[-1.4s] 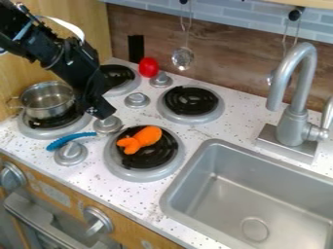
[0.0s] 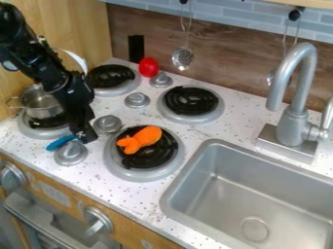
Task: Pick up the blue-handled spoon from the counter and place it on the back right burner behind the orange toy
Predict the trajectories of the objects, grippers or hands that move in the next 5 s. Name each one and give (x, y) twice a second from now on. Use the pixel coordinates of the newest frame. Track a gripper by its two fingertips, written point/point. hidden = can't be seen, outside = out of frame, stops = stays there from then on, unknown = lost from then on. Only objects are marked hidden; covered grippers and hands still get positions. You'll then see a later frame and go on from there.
blue-handled spoon: (85, 136) (85, 136) (84, 132) (87, 129) (99, 103) (129, 99) (145, 111) (160, 108) (171, 97) (173, 97) (174, 102)
black robot gripper: (92, 141)/(84, 126) (91, 140)/(85, 127) (86, 140)/(84, 131) (90, 135)/(88, 129) (102, 109)/(101, 103) (134, 105)/(136, 100) (148, 117)/(151, 112) (163, 114)/(166, 109) (174, 102)/(178, 98) (177, 102)/(181, 98) (178, 108)/(181, 103)

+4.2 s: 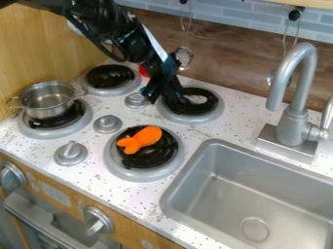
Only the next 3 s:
blue-handled spoon: (173, 94) (174, 99) (174, 104) (175, 105) (177, 109) stops
black robot gripper: (177, 99)/(181, 95) (177, 104)/(181, 100) (178, 110)/(182, 104) (179, 113)/(188, 96) (181, 114)/(196, 91) (173, 107)/(189, 81) (164, 104)/(182, 77)

